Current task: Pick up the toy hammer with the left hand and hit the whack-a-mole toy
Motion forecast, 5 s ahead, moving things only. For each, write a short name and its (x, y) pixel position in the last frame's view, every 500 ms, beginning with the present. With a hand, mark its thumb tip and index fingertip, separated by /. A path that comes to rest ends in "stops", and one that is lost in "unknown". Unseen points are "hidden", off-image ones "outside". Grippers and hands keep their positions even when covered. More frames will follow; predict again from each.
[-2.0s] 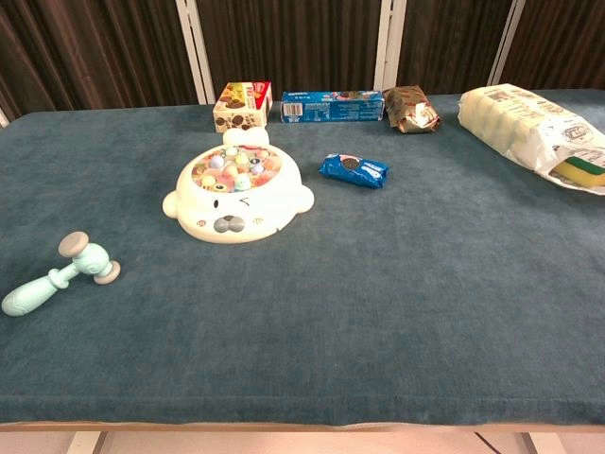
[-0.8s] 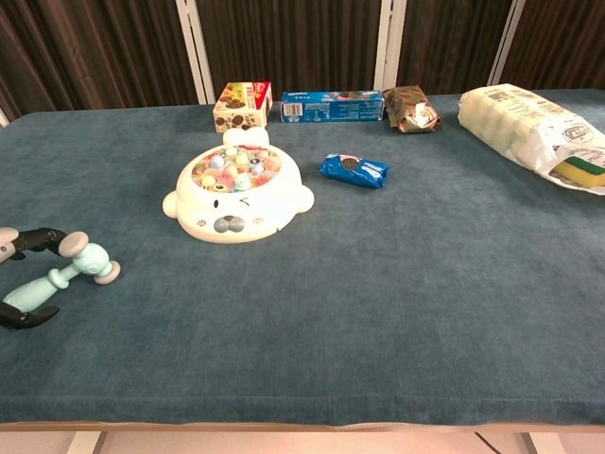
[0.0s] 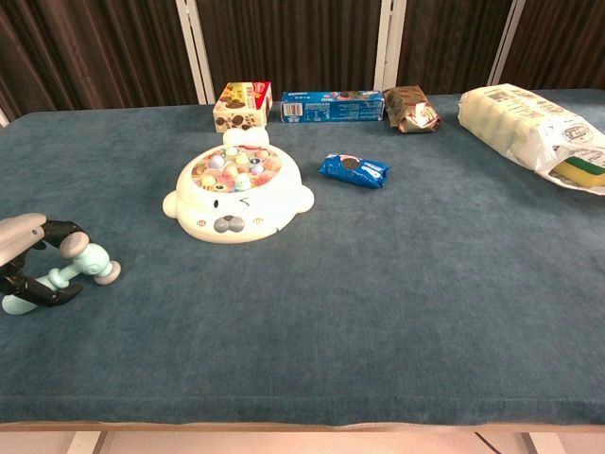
mint green toy hammer: (64, 273) (60, 275) (59, 273) (59, 272) (59, 270) (61, 269) (61, 264) (61, 233) (63, 164) (136, 135) (190, 132)
left robot hand: (83, 287)/(89, 240) (70, 286)/(75, 245) (65, 286)/(71, 248) (63, 284)/(69, 248) (63, 282)/(70, 250) (62, 279)/(71, 252) (63, 272)/(73, 252) (63, 243)/(71, 224) (60, 177)/(64, 155) (133, 148)/(137, 125) (187, 143)/(192, 121)

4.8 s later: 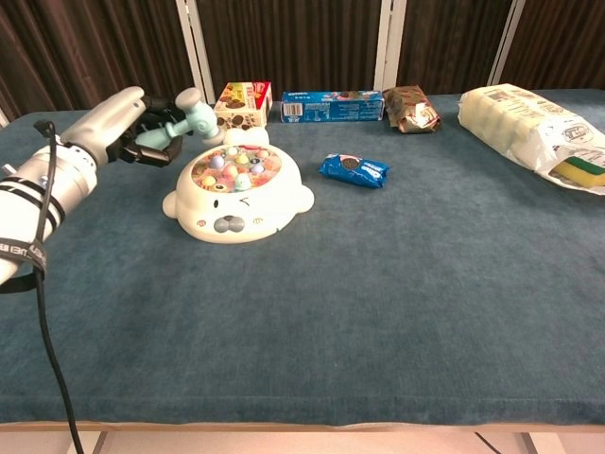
mint green toy hammer: (181, 126) (204, 142) (210, 152) (199, 137) (198, 137) (198, 128) (131, 186) (126, 206) (121, 225) (120, 236) (128, 229)
left robot hand: (179, 137)/(183, 114) (198, 152)/(204, 132) (205, 161)/(210, 142) (200, 146)/(204, 128) (200, 145)/(204, 127) (197, 138)/(197, 119) (127, 197)/(137, 177) (122, 218)/(133, 197) (119, 238)/(130, 215) (121, 247)/(132, 221) (132, 240)/(137, 220)

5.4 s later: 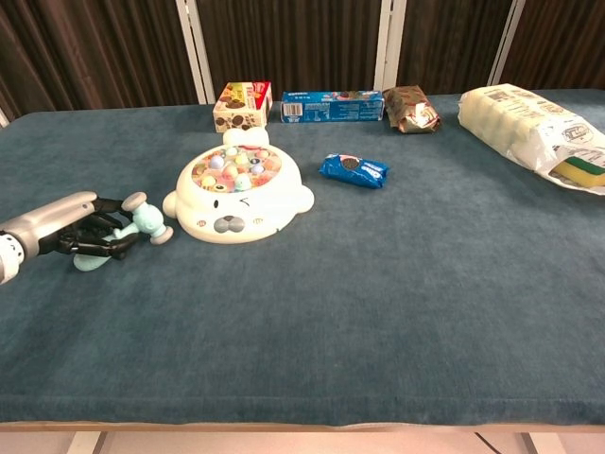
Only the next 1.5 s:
left robot hand: (137, 236)/(135, 217) (131, 232)/(131, 213) (129, 223)/(131, 209) (5, 223)/(34, 136)

